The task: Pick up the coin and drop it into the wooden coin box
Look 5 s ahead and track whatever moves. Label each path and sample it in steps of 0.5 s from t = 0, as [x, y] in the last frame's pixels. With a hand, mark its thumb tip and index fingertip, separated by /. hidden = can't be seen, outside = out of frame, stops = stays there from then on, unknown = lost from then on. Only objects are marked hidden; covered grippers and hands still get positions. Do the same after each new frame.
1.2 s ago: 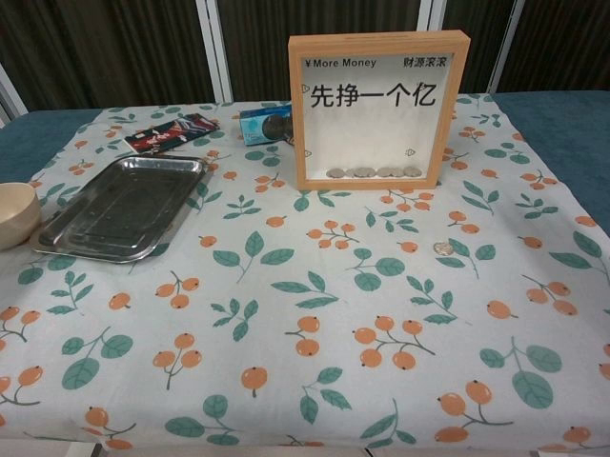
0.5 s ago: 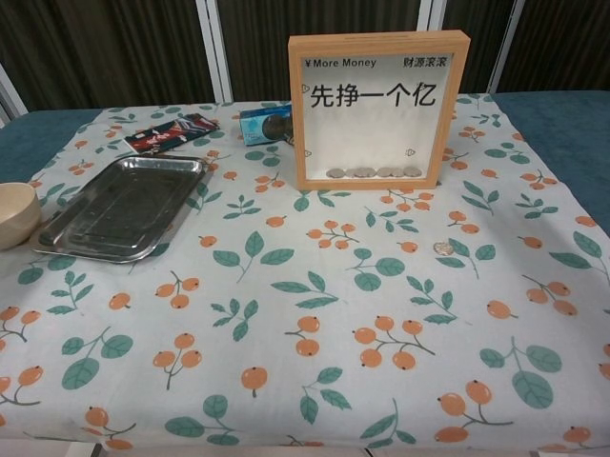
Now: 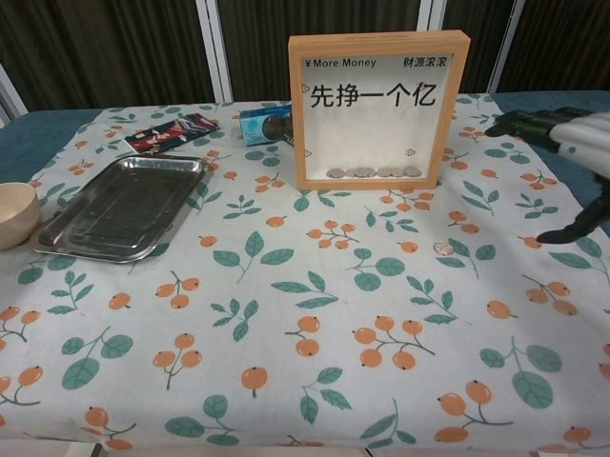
silver coin: [443, 248] [443, 248] [443, 248] [443, 248] [443, 248] [444, 248] [445, 250] [445, 250] [445, 250] [449, 251] [455, 252]
five-fingered robot hand: [538, 239]/[486, 133] [475, 260]/[428, 171] [458, 262]/[419, 201] [454, 264]/[429, 231] [453, 264]/[435, 242] [454, 263]/[439, 248] [452, 259]/[440, 249] [451, 256]/[441, 249] [450, 255]/[442, 249] [451, 256]/[445, 250] [451, 256]/[452, 250]

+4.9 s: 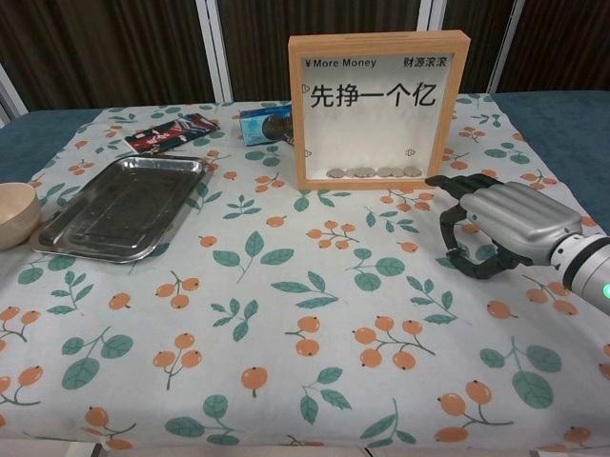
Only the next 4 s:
silver coin: [456, 252] [453, 252] [455, 248] [455, 247] [462, 108] hidden [392, 20] [384, 27] [374, 101]
five-fingered robot hand: [451, 256]/[454, 250] [452, 257]/[446, 248] [453, 250]/[448, 243] [452, 248]/[455, 245] [461, 109]/[464, 102] outside [389, 20]/[396, 14] [381, 26]/[386, 19] [378, 32]/[377, 18]

